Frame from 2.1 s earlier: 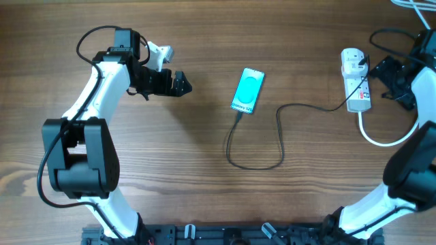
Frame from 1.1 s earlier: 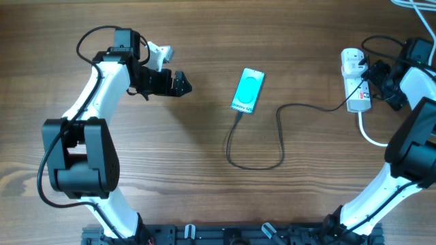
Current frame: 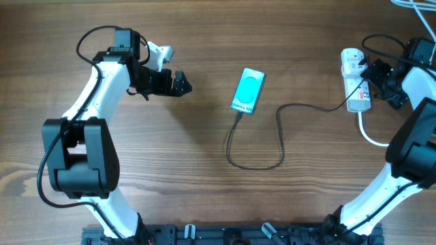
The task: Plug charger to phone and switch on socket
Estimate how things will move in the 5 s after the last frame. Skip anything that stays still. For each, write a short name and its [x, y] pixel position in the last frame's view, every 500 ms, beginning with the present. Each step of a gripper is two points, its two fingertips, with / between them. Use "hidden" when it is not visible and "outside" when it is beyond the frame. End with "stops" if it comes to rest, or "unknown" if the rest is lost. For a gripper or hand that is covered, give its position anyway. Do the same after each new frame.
robot's right gripper: [365, 77]/[388, 97] [363, 78]/[386, 98] [356, 82]/[380, 100] [346, 86]/[373, 99] [346, 81]/[374, 89] [346, 81]/[374, 89] [346, 81]/[374, 89] [346, 81]/[374, 89] [346, 80]/[374, 89] [393, 36]/[428, 49] [423, 8]/outside

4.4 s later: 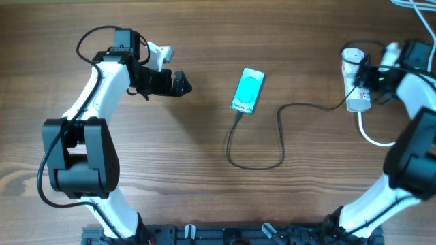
robot's right gripper: [361, 71]/[391, 81] [417, 12]/outside [414, 27]/outside [318, 101]/[355, 105] [293, 134]/[321, 135] [291, 148]/[319, 149] [295, 140]/[323, 142] [305, 128]/[336, 125] [307, 127]/[339, 123] stops

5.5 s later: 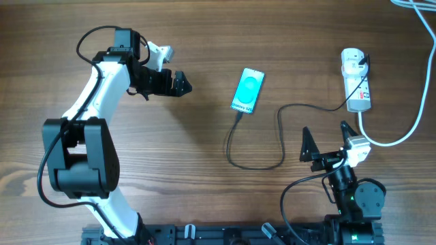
robot's left gripper: [167, 88]/[191, 89] [152, 57]/[182, 69] [136, 61]/[172, 77] [141, 89]/[172, 95] [141, 127]/[168, 126] [139, 144]/[167, 141] [122, 128]/[157, 131] stops

